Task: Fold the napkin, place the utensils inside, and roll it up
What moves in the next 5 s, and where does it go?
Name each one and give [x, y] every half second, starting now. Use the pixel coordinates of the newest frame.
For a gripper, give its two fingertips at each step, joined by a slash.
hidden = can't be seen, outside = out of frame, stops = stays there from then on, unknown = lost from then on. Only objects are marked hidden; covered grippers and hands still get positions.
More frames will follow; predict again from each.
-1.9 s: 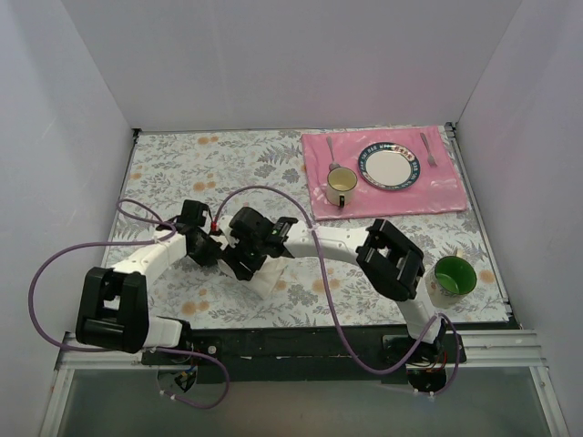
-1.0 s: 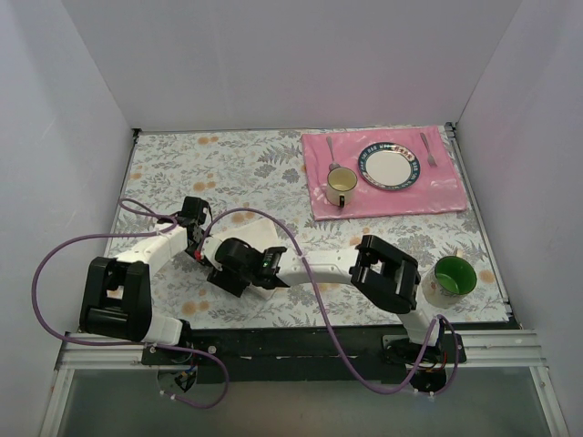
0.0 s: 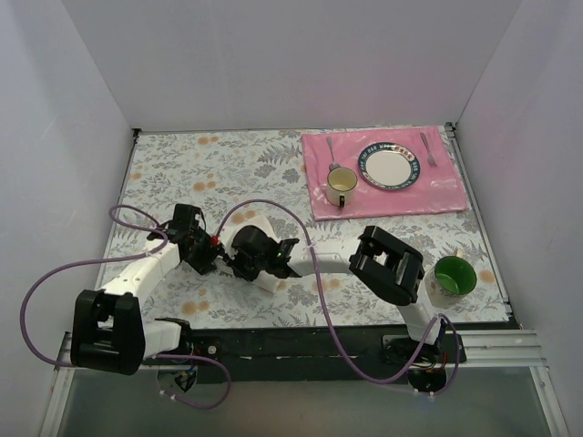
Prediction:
robot's left gripper: [215, 266]/[223, 256] [202, 260]/[224, 237] [212, 276]/[232, 254] [220, 262]/[226, 255] [219, 268]/[225, 261] [221, 274]/[226, 266] [221, 275]/[226, 267] [221, 275]/[226, 267] [209, 269]/[224, 248] [213, 272]/[233, 248] [217, 277]/[232, 258]
robot's right gripper: [237, 272]/[238, 270] [236, 271]/[237, 270] [238, 271]/[239, 271] [237, 273]/[238, 272] [237, 277]/[248, 262] [234, 279]/[246, 259] [235, 295]/[244, 274] [233, 281]/[238, 272] [239, 275]/[241, 272] [240, 270]/[241, 268] [243, 273]/[244, 272]

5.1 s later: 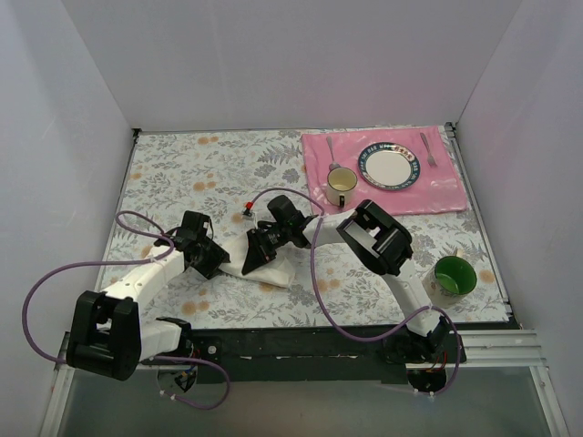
robot's left gripper: [220, 270]/[227, 261] [222, 266]/[224, 263] [222, 267]/[224, 264] [218, 268]/[226, 259] [212, 266]/[231, 245] [220, 274]/[237, 256] [226, 269]/[229, 265] [225, 269]/[229, 264] [224, 270]/[230, 264] [215, 269]/[233, 250] [223, 271]/[241, 252]
robot's right gripper: [243, 273]/[244, 272] [240, 279]/[250, 265] [243, 286]/[252, 263] [245, 270]/[247, 267] [244, 268]/[246, 265] [244, 274]/[245, 273] [242, 275]/[247, 272] [243, 288]/[254, 266] [244, 277]/[249, 265] [245, 268]/[247, 264] [245, 267]/[246, 266]

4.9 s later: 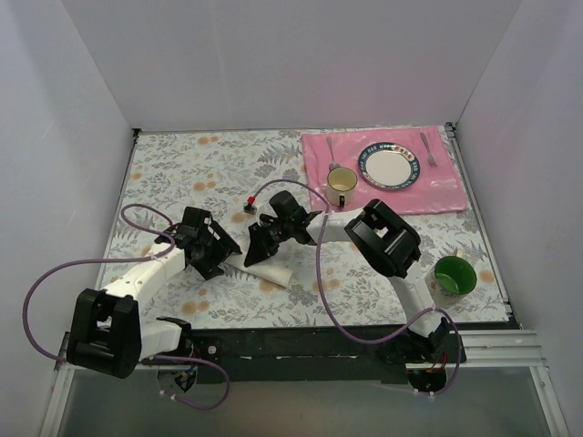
robot's left gripper: [223, 271]/[240, 252] [226, 268]/[235, 259] [226, 268]/[232, 262] [227, 269]/[233, 262] [222, 270]/[236, 256] [225, 267]/[241, 251] [230, 264]/[238, 256] [230, 264]/[237, 258] [230, 265]/[237, 258] [224, 266]/[239, 252] [226, 265]/[241, 250]
robot's right gripper: [245, 265]/[246, 264] [245, 272]/[247, 270] [245, 273]/[256, 257] [241, 285]/[250, 263] [245, 275]/[247, 270] [245, 266]/[247, 264] [247, 270]/[249, 269] [250, 266]/[262, 255] [244, 282]/[254, 261] [245, 271]/[250, 263] [245, 267]/[249, 263]

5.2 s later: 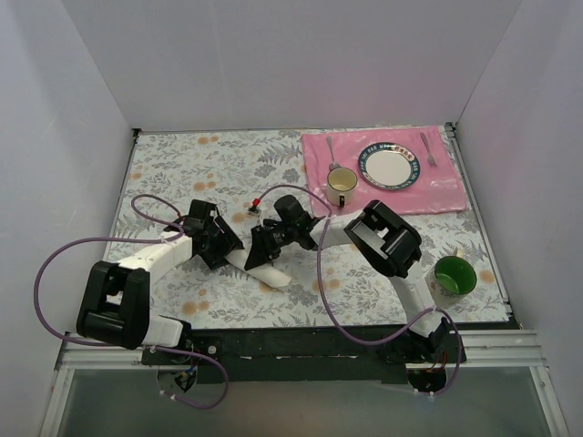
robot's left gripper: [228, 261]/[243, 247] [232, 258]/[239, 252] [232, 259]/[239, 252] [232, 259]/[239, 252] [229, 261]/[240, 250] [230, 262]/[245, 249] [239, 262]/[249, 253] stops
robot's right gripper: [245, 269]/[247, 267] [246, 268]/[250, 269] [247, 270]/[261, 257] [239, 274]/[253, 256] [244, 271]/[250, 262] [248, 266]/[252, 263] [248, 271]/[251, 270] [247, 270]/[258, 261] [246, 272]/[260, 254] [242, 272]/[256, 254] [240, 273]/[254, 257]

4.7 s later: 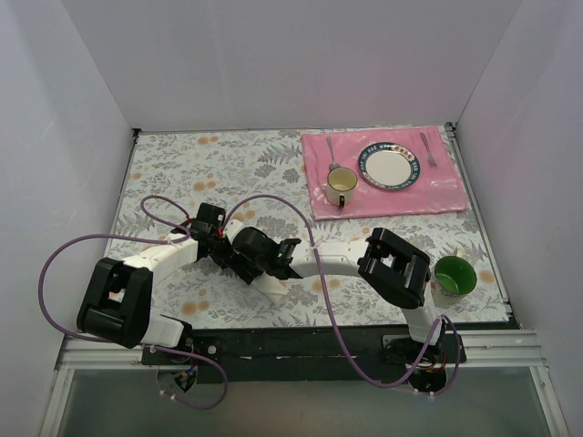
robot's left gripper: [239, 261]/[246, 255] [239, 262]/[246, 255] [233, 264]/[246, 250] [233, 263]/[249, 248] [242, 259]/[250, 253] [243, 258]/[250, 253] [241, 257]/[247, 252] [236, 260]/[251, 249] stops
robot's right gripper: [242, 272]/[255, 255] [242, 272]/[254, 258] [246, 267]/[250, 262] [250, 265]/[252, 264] [251, 266]/[256, 265] [250, 281]/[263, 265] [255, 274]/[265, 259] [257, 267]/[262, 261] [256, 266]/[260, 264] [254, 268]/[261, 265] [261, 262]/[269, 255]

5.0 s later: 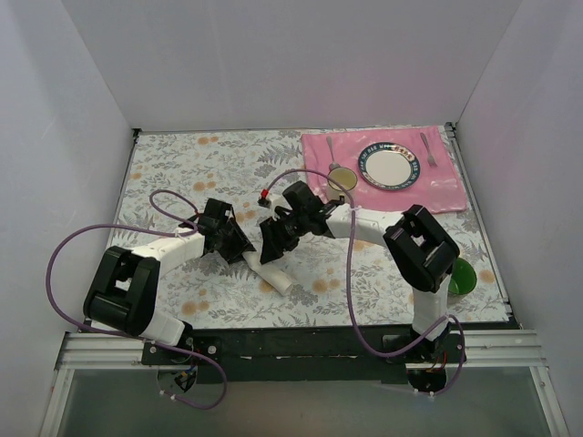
white napkin: [268, 272] [268, 272] [268, 272] [266, 268] [264, 266] [264, 266] [263, 264] stops
robot's left gripper: [246, 257]/[254, 250] [246, 257]/[255, 250] [244, 258]/[255, 249] [238, 256]/[254, 246] [244, 241]/[248, 237] [238, 251]/[240, 247] [236, 225]/[238, 221] [234, 232]/[236, 227] [254, 245]/[257, 241] [255, 255]/[258, 251] [255, 255]/[258, 251]
robot's right gripper: [260, 262]/[269, 255] [250, 267]/[253, 265] [255, 269]/[256, 268] [256, 269]/[257, 268] [257, 269]/[257, 268] [257, 269]/[257, 269] [257, 269]/[257, 269] [256, 270]/[257, 269] [256, 270]/[257, 269] [258, 270]/[258, 270] [269, 283]/[270, 283]

